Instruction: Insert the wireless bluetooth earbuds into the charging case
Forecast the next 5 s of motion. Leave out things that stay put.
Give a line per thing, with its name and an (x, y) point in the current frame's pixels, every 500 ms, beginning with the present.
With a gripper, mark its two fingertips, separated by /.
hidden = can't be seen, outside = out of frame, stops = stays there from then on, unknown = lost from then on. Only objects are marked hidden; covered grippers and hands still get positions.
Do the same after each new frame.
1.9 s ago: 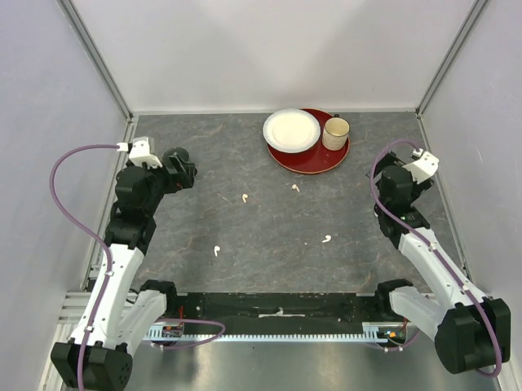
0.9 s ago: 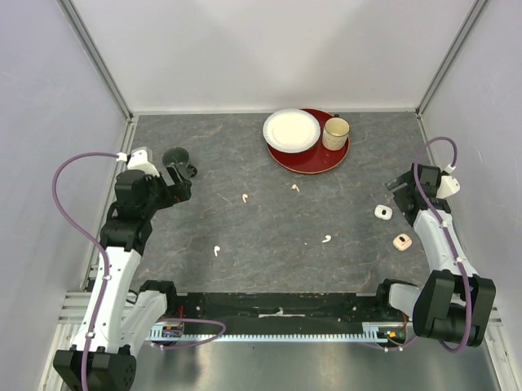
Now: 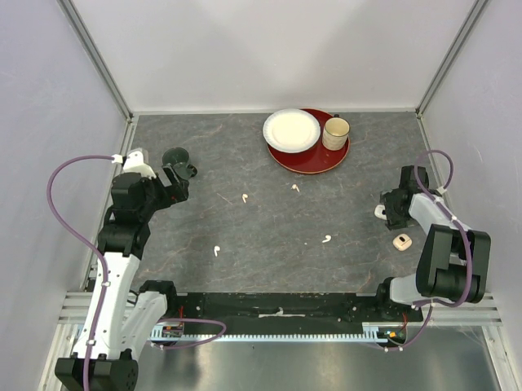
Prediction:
white charging case: (383, 212) (383, 212) (383, 212) (382, 214) (375, 211) (366, 197) (363, 193) (355, 198) (349, 201) (342, 201) (339, 199)
robot's left gripper: (160, 189)/(186, 181) (159, 190)/(185, 182) (159, 190)/(185, 182) (159, 191)/(185, 182) (158, 191)/(183, 182) (180, 191)/(202, 186) (186, 193)/(207, 190) (186, 188)/(207, 189) (240, 202)/(259, 210) (298, 203)/(319, 212) (316, 194)/(337, 202)
robot's right gripper: (383, 203)/(388, 224) (388, 204)/(387, 224) (389, 205)/(388, 224) (386, 209)/(385, 225) (380, 208)/(381, 220) (368, 186)/(371, 198) (362, 185)/(366, 197) (356, 187)/(360, 199) (349, 190)/(351, 202) (342, 192)/(342, 205) (339, 191)/(338, 204)

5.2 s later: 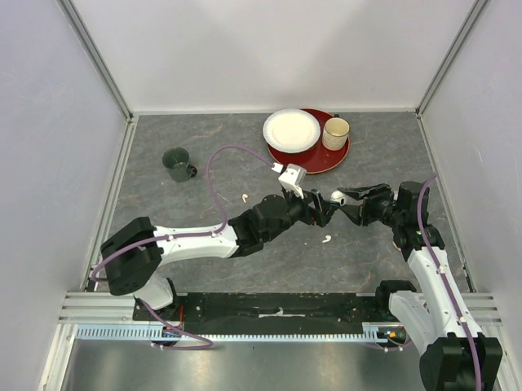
white charging case: (338, 198) (337, 198) (336, 198) (335, 198) (335, 196) (335, 196) (334, 196) (313, 191) (273, 187) (276, 201) (278, 201)
robot's left gripper: (319, 195)/(339, 203) (329, 198)/(345, 204) (334, 201)/(344, 205) (335, 200)/(340, 202) (335, 199)/(340, 200) (335, 198)/(341, 200) (336, 197)/(341, 199) (324, 199)/(329, 201) (278, 188)/(280, 193) (283, 203)/(284, 209) (285, 202)/(286, 208)
robot's right gripper: (339, 191)/(338, 204) (336, 192)/(335, 205) (335, 192)/(335, 206) (335, 192)/(335, 205) (335, 190)/(335, 203) (335, 190)/(335, 203) (331, 192)/(331, 205) (330, 177)/(333, 200) (316, 180)/(320, 198) (290, 188)/(293, 204) (280, 196)/(282, 215)

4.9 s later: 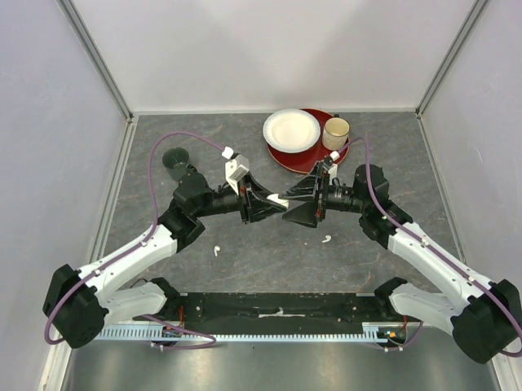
white charging case: (277, 201) (279, 202) (280, 202) (281, 202) (283, 202) (283, 201) (284, 200) (284, 199) (284, 199) stops
robot's left gripper: (284, 202)/(286, 208) (286, 203)/(287, 208) (287, 203)/(288, 208) (288, 203)/(289, 209) (289, 204)/(290, 209) (290, 204)/(291, 209) (288, 196)/(291, 207) (276, 192)/(283, 210) (283, 196)/(287, 207) (288, 199)/(289, 204) (290, 198)/(292, 204)
robot's right gripper: (280, 196)/(283, 216) (281, 192)/(281, 210) (284, 195)/(283, 214) (282, 197)/(281, 212) (282, 195)/(281, 212) (282, 196)/(281, 209) (283, 194)/(281, 208) stops

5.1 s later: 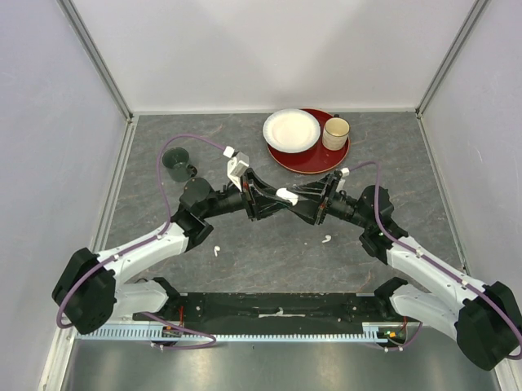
white charging case: (287, 196) (289, 196) (290, 197) (271, 209) (246, 209) (254, 210) (255, 212) (258, 215) (257, 216) (248, 217) (240, 222)
robot's left gripper: (291, 198)/(292, 203) (294, 197)/(295, 202) (295, 199)/(297, 204) (277, 209)/(279, 216) (252, 204)/(256, 211) (259, 207)/(262, 214) (261, 209)/(264, 216) (265, 216)/(267, 223) (263, 217)/(265, 225) (256, 219)/(258, 226) (247, 223)/(249, 230)
robot's right gripper: (287, 191)/(283, 204) (289, 191)/(285, 204) (290, 190)/(285, 205) (283, 185)/(283, 206) (286, 191)/(303, 190) (263, 216)/(283, 205) (263, 211)/(283, 202) (263, 204)/(284, 197) (260, 201)/(281, 196) (285, 184)/(310, 186) (324, 213)/(346, 227)

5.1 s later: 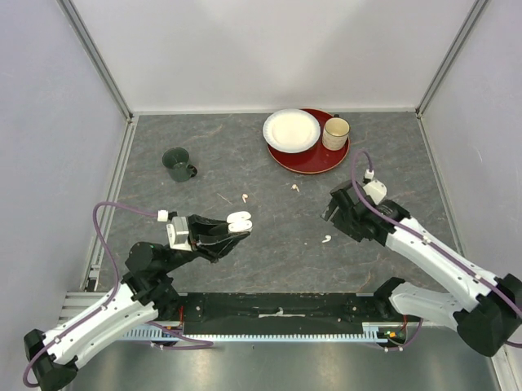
white earbud: (327, 239) (327, 239) (327, 239) (327, 239) (325, 239) (322, 239) (315, 240) stops
robot's right gripper: (325, 215)/(346, 229) (322, 226)/(336, 238) (324, 232)/(335, 242) (325, 233)/(334, 241) (327, 235)/(333, 240) (326, 235)/(329, 236) (309, 237)/(313, 236) (303, 237)/(317, 233) (302, 233)/(315, 234) (309, 237)/(321, 238) (309, 236)/(318, 238)

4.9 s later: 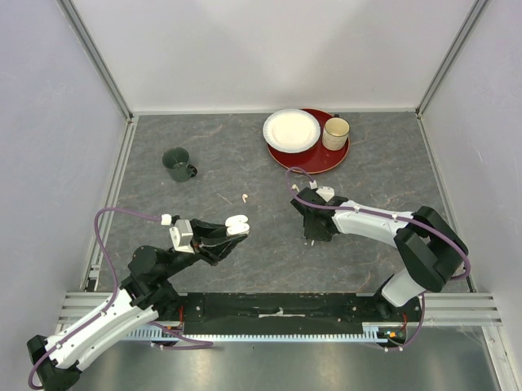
white earbud: (312, 240) (313, 240) (313, 240) hidden hidden (264, 206) (262, 206) hidden hidden hidden hidden
robot's right gripper: (309, 237)/(319, 238) (310, 236)/(316, 237) (311, 236)/(315, 237) (310, 213)/(314, 214) (302, 194)/(306, 194) (269, 202)/(273, 201) (258, 207)/(262, 205) (252, 210)/(257, 209) (248, 213)/(253, 211) (247, 215)/(251, 213) (246, 217)/(251, 215)

